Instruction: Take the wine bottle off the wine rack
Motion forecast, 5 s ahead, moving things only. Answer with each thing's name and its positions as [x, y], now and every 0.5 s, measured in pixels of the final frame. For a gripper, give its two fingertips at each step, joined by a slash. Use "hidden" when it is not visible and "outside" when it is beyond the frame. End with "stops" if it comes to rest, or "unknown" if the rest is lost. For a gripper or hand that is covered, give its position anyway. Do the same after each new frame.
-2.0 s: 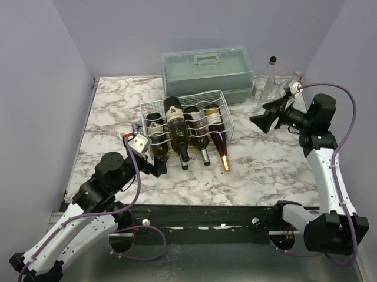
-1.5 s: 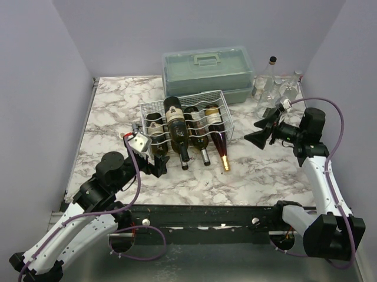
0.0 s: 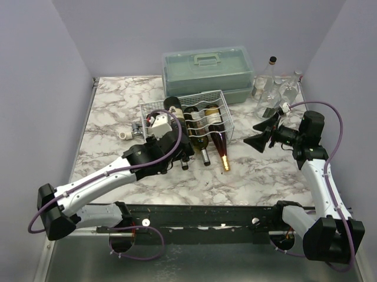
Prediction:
robot's left gripper: [169, 151]/[191, 145] [171, 150]/[191, 147] [172, 149]/[190, 146] [175, 148]/[190, 145] [177, 147]/[190, 145] [177, 148]/[188, 146] [178, 148]/[187, 147] [179, 148]/[185, 147] [176, 150]/[183, 149] [172, 150]/[179, 149] [170, 152]/[177, 151]

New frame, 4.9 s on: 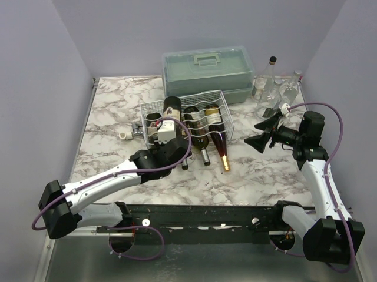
green wine bottle with cream label: [172, 126] [175, 126] [179, 126] [188, 129] [203, 136] [220, 143] [235, 151] [239, 161] [240, 166] [240, 169] [239, 172]
robot's left gripper: [171, 152]/[178, 151] [171, 152]/[178, 152] [174, 155]/[181, 155] [182, 157]/[188, 158] [192, 161]/[198, 163] [205, 168]/[209, 171] [220, 171]/[224, 173] [224, 178]/[229, 179] [228, 179]/[232, 180] [226, 178]/[235, 181] [221, 170]/[233, 176]
robot's right gripper: [245, 139]/[254, 126] [245, 139]/[254, 126] [245, 139]/[255, 126] [245, 140]/[255, 126] [247, 146]/[255, 129] [252, 162]/[253, 136] [246, 166]/[242, 139] [242, 176]/[236, 152] [241, 176]/[234, 156] [240, 179]/[234, 161] [236, 183]/[231, 164]

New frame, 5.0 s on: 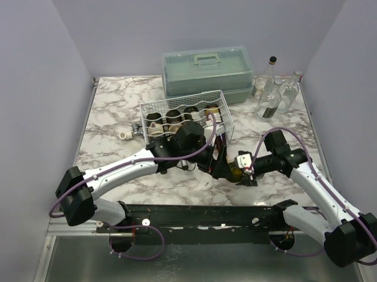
green wine bottle with cream label: [239, 172] [239, 173] [236, 171] [235, 171] [235, 171] [235, 171] [236, 172] [224, 177] [208, 182] [194, 182] [183, 179]
robot's left gripper: [221, 170]/[233, 176] [209, 151]/[219, 165] [199, 149]/[208, 168] [213, 148]/[222, 171] [222, 148]/[228, 165] [226, 151]/[230, 162] [228, 153]/[230, 159] [221, 156]/[224, 162] [208, 161]/[210, 166] [196, 157]/[199, 162] [185, 156]/[188, 161]
robot's right gripper: [236, 183]/[231, 164] [233, 184]/[229, 165] [229, 181]/[226, 164] [228, 181]/[225, 164] [228, 181]/[225, 164] [228, 181]/[225, 164] [228, 181]/[224, 164] [229, 183]/[225, 161] [232, 179]/[228, 157] [232, 173]/[231, 151] [233, 169]/[235, 148]

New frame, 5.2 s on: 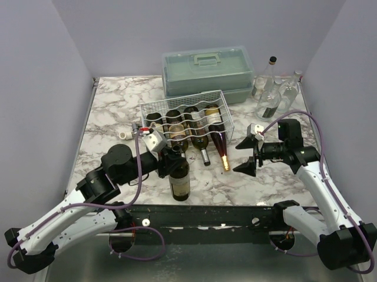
green wine bottle with cream label: [179, 177] [173, 167] [168, 156] [162, 144] [152, 125] [140, 99] [133, 77] [128, 65] [133, 62] [135, 68] [135, 73]
robot's left gripper: [182, 152]/[185, 157] [174, 143]/[178, 148] [169, 134]/[174, 139] [161, 120]/[166, 124] [146, 99]/[153, 102] [126, 72]/[133, 73] [115, 46]/[123, 46] [113, 37]/[119, 37] [121, 38]/[127, 38] [122, 47]/[128, 47] [122, 49]/[128, 49]

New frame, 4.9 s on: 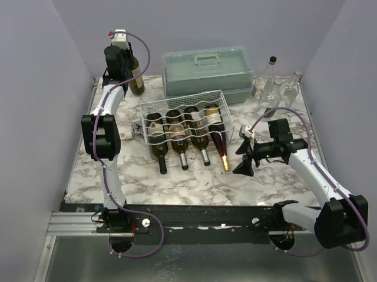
robot's left gripper: [123, 49]/[128, 49] [121, 49]/[126, 49] [121, 49]/[126, 49] [119, 48]/[127, 47] [115, 53]/[133, 51] [107, 57]/[128, 53] [118, 84]/[136, 77] [118, 120]/[136, 111] [140, 149]/[159, 141] [149, 164]/[168, 156] [154, 165]/[170, 159]

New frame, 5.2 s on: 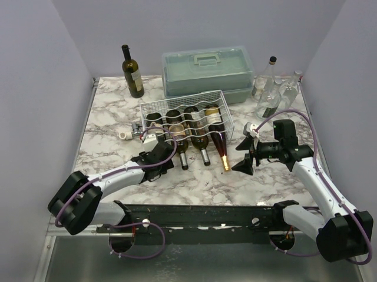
dark wine bottle with black neck: [158, 140] [158, 140] [158, 140] [158, 140] [158, 143] [159, 147] [159, 152] [158, 157] [156, 162] [155, 167] [155, 170]
robot's left gripper: [156, 166]/[169, 162] [159, 164]/[167, 162] [159, 164]/[167, 162] [161, 163]/[167, 161] [160, 165]/[166, 164] [159, 171]/[165, 170] [159, 177]/[164, 176] [157, 183]/[163, 182] [156, 188]/[161, 187] [153, 195]/[158, 194] [152, 200]/[157, 199]

